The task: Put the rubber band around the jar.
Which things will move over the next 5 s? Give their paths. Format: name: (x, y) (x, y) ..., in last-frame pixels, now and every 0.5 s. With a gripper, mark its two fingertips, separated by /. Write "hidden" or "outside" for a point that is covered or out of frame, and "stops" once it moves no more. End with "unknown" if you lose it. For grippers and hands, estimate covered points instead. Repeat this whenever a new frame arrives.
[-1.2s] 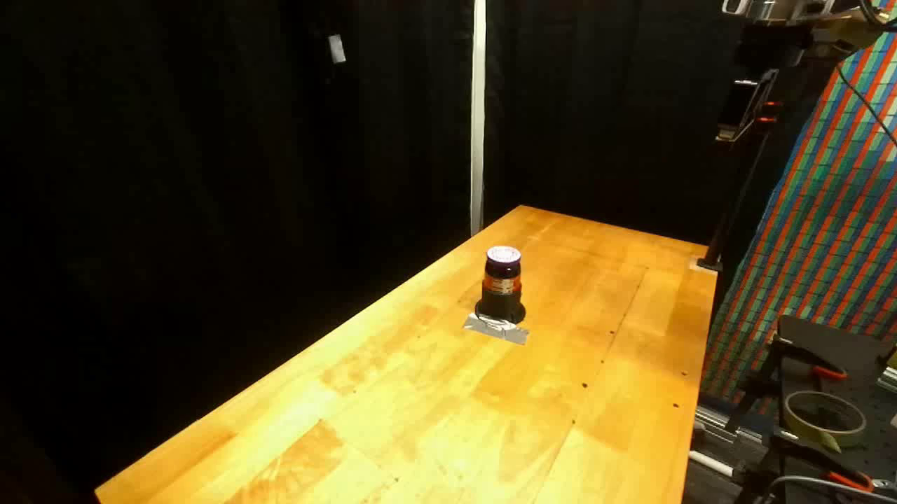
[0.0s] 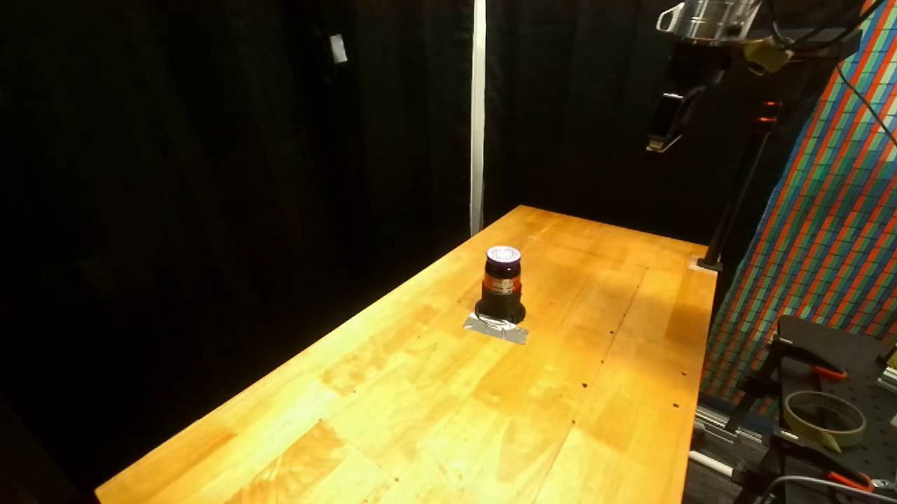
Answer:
thin rubber band: (664, 146) (592, 171) (539, 196) (516, 220) (494, 245) (493, 252) (496, 255) (498, 257) (501, 258) (508, 263) (514, 266)
gripper: (668, 147)/(653, 161) (590, 180)/(573, 191) (541, 200)/(521, 212) (515, 228)/(495, 241) (503, 242)/(485, 255) (501, 253)/(484, 266) (507, 258)/(491, 272) (509, 260)/(495, 274) (512, 261)/(497, 276) (521, 260)/(504, 277) (537, 264)/(519, 282)

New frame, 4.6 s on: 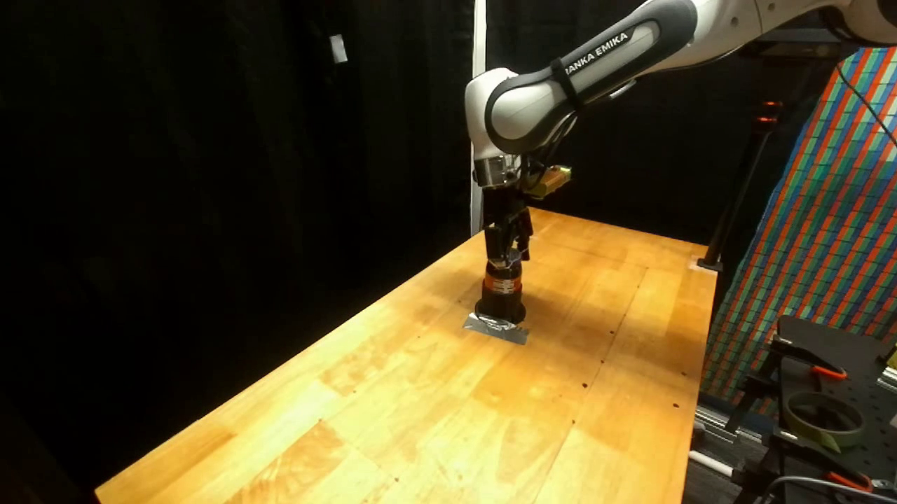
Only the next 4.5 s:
gripper: (525, 260)/(507, 277) (538, 265)/(520, 283) (535, 272)/(527, 282) (534, 270)/(531, 275) (530, 263)/(527, 268) (530, 256)/(528, 261) (534, 265)/(533, 271) (539, 259)/(538, 265) (544, 263)/(543, 270) (577, 260)/(573, 277)

